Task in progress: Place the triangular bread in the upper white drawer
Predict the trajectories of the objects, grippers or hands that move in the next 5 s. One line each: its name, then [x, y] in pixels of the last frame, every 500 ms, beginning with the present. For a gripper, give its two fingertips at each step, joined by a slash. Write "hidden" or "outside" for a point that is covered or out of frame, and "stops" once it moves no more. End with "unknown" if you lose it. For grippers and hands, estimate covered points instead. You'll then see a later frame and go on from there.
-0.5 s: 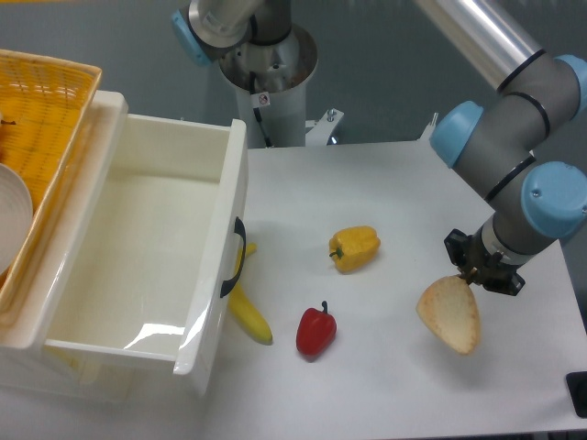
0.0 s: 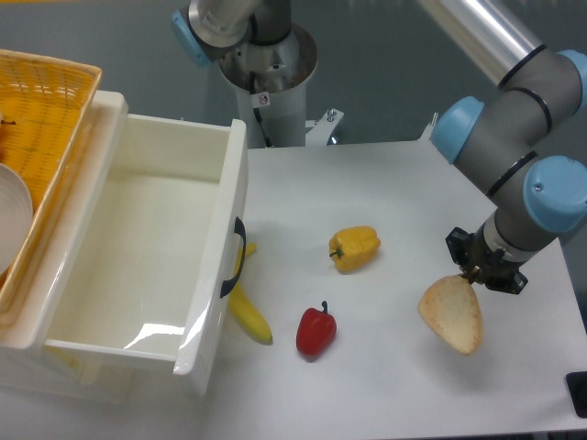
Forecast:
triangular bread: [452, 313] [424, 295] [395, 278] [357, 263] [295, 255] [228, 247] [160, 247] [141, 253] [143, 271] [166, 286] [182, 295]
gripper: [466, 277]/[466, 277] [460, 265]/[460, 265] [412, 243]/[412, 243] [366, 227]/[365, 226] [314, 224]/[313, 223] [241, 208]/[240, 207] [183, 214]/[182, 213] [167, 223]/[165, 221] [183, 249]/[141, 207] [179, 250]/[137, 207] [220, 246]/[173, 207]

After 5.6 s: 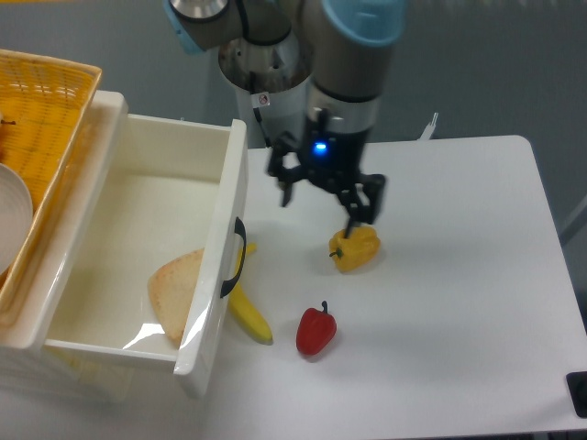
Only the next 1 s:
gripper: [344, 235]/[287, 207] [441, 231]/[390, 200] [484, 245]/[438, 212]

